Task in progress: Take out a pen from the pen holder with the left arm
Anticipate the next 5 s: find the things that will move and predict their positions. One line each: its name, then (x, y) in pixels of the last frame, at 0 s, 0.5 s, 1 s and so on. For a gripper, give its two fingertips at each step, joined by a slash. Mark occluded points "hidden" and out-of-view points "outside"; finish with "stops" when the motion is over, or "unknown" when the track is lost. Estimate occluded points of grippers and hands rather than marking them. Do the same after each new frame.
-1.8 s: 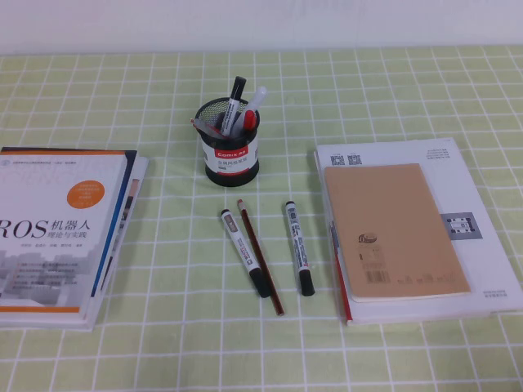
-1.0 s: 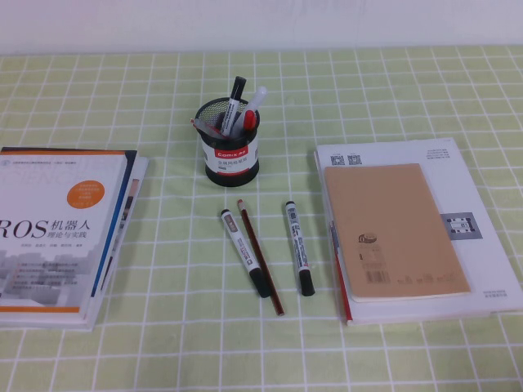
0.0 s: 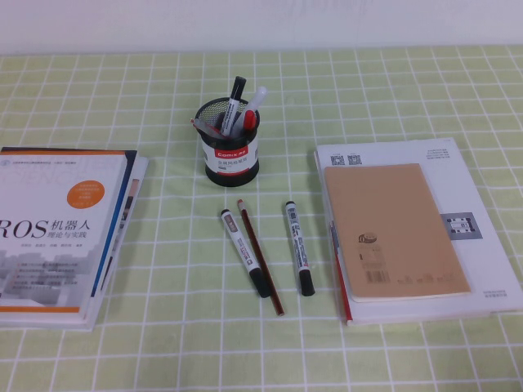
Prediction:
robot's left gripper: outside outside outside outside outside outside outside (33, 158)/(33, 158) (115, 121)/(115, 121) (162, 61)/(165, 61) (187, 58)/(210, 58)

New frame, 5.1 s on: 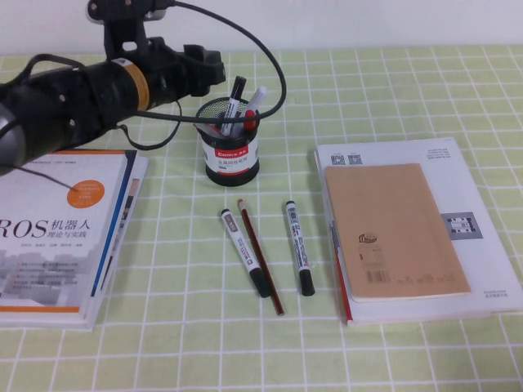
white marker with black cap: (229, 121) (229, 121) (229, 121) (231, 120) (235, 119) (235, 118) (235, 117) (234, 115) (230, 83) (192, 97) (177, 140)
robot's left gripper: (192, 61)/(214, 61) (215, 71)/(243, 71) (226, 91)/(253, 94) (236, 94)/(238, 95) (234, 86)/(234, 86) (220, 78)/(249, 83) (225, 77)/(257, 78) (237, 78)/(244, 78) (234, 42)/(241, 42) outside (171, 142)/(180, 142)

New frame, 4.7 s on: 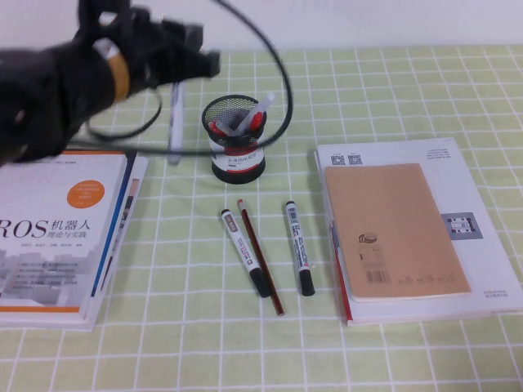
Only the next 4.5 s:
white marker with black cap: (177, 102) (177, 165) (178, 228) (178, 292) (171, 289) stops
robot's left gripper: (185, 33)/(194, 35) (178, 179)/(186, 180) (184, 225)/(198, 226) (192, 163)/(196, 163) (174, 105)/(174, 105) (52, 173)/(52, 173) outside outside outside outside

